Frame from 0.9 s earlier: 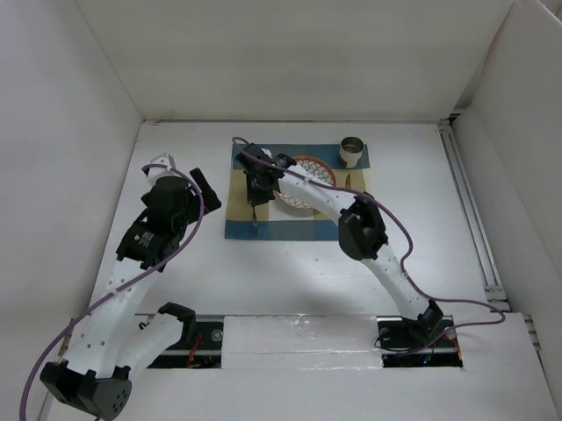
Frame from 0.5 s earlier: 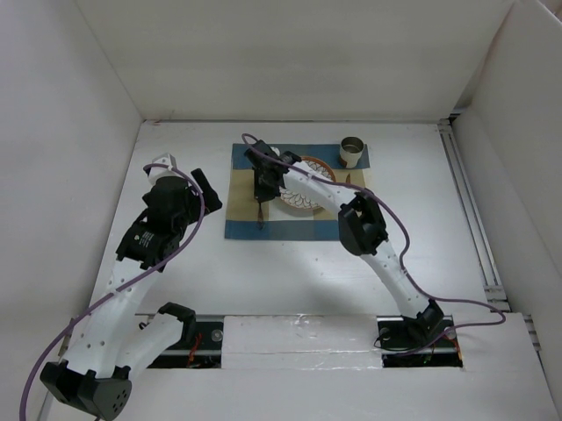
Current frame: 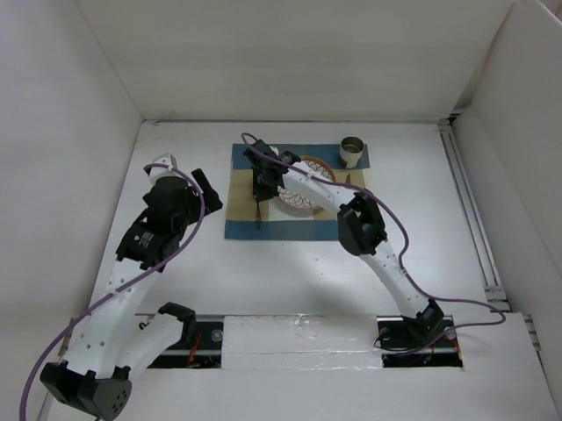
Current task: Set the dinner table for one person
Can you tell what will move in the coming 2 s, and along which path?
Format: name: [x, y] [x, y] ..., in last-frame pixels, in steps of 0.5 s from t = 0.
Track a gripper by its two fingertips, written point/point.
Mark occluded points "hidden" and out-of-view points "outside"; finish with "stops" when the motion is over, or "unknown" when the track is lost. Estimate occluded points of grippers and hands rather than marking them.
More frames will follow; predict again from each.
robot's left gripper: [184, 207]/[216, 193] [184, 207]/[216, 193] [184, 207]/[216, 193] [180, 207]/[212, 192] [149, 198]/[181, 177]
robot's right gripper: [259, 200]/[259, 200] [258, 200]/[259, 200] [256, 199]/[259, 199] [251, 191]/[276, 191] [358, 169]/[394, 177]

